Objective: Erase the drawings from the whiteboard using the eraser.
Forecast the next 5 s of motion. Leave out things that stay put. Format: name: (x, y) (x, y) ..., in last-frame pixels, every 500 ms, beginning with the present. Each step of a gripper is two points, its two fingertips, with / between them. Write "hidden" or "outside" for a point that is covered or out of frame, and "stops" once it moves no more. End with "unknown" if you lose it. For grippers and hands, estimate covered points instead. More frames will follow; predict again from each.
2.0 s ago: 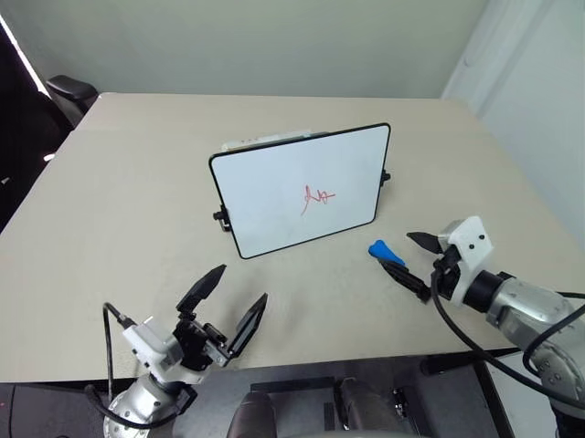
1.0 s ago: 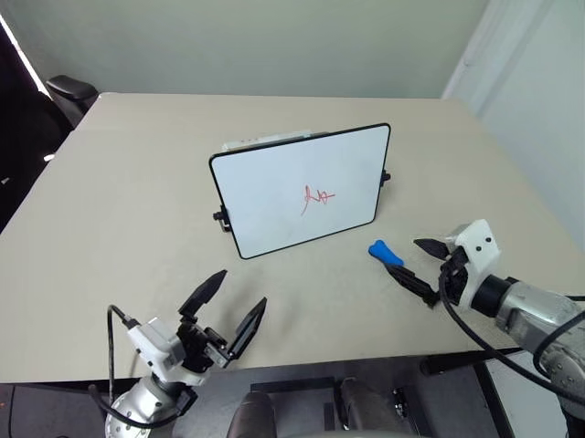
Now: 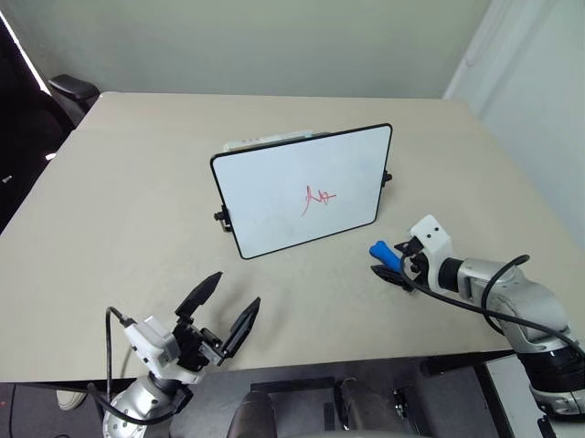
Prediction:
blue eraser: (388, 256) (383, 244) (354, 192) (336, 196) (339, 216) (340, 209) (343, 206) (343, 200) (335, 194) (328, 188) (328, 195)
left gripper: (222, 272)/(260, 297) (222, 269)/(260, 295) (223, 268)/(262, 294) (220, 267)/(258, 293) (215, 265)/(254, 291) stops
right gripper: (371, 266)/(394, 245) (375, 251)/(387, 240) (347, 200)/(358, 189) (329, 203)/(341, 193) (333, 222)/(344, 212) (333, 215)/(344, 205) (336, 212)/(347, 202) (336, 207)/(347, 197) (329, 201)/(340, 191) (321, 195)/(332, 185) (322, 202)/(333, 192)

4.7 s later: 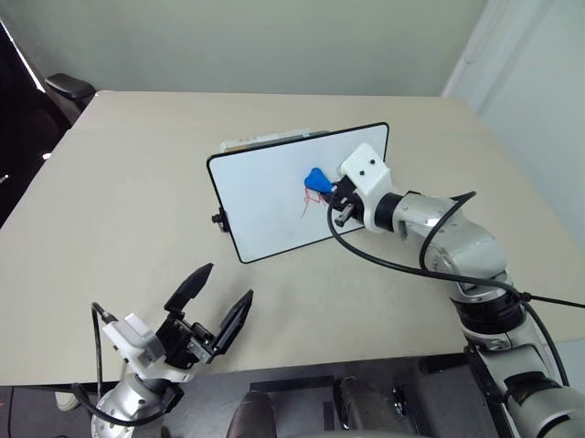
blue eraser: (326, 187) (329, 201) (330, 198) (329, 199) (329, 213) (324, 208) (318, 188) (318, 191) (322, 222) stops
right gripper: (320, 194)/(331, 184) (323, 207)/(334, 197) (324, 204)/(335, 195) (323, 206)/(334, 196) (323, 219)/(333, 209) (318, 215)/(329, 205) (312, 194)/(323, 184) (313, 197)/(323, 188) (317, 227)/(327, 218) stops

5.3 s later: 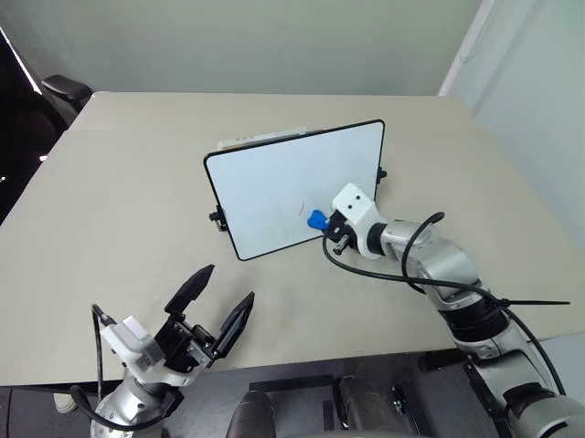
blue eraser: (325, 224) (313, 206) (307, 198) (317, 220) (311, 213) (304, 201) (315, 221) (312, 219) (303, 218) (321, 216) (344, 214)
right gripper: (321, 230)/(331, 221) (308, 213)/(318, 203) (303, 204)/(313, 194) (314, 225)/(323, 216) (307, 219)/(316, 210) (299, 207)/(310, 197) (312, 226)/(321, 217) (307, 224)/(317, 215) (300, 224)/(309, 214) (317, 220)/(326, 211) (339, 220)/(349, 211)

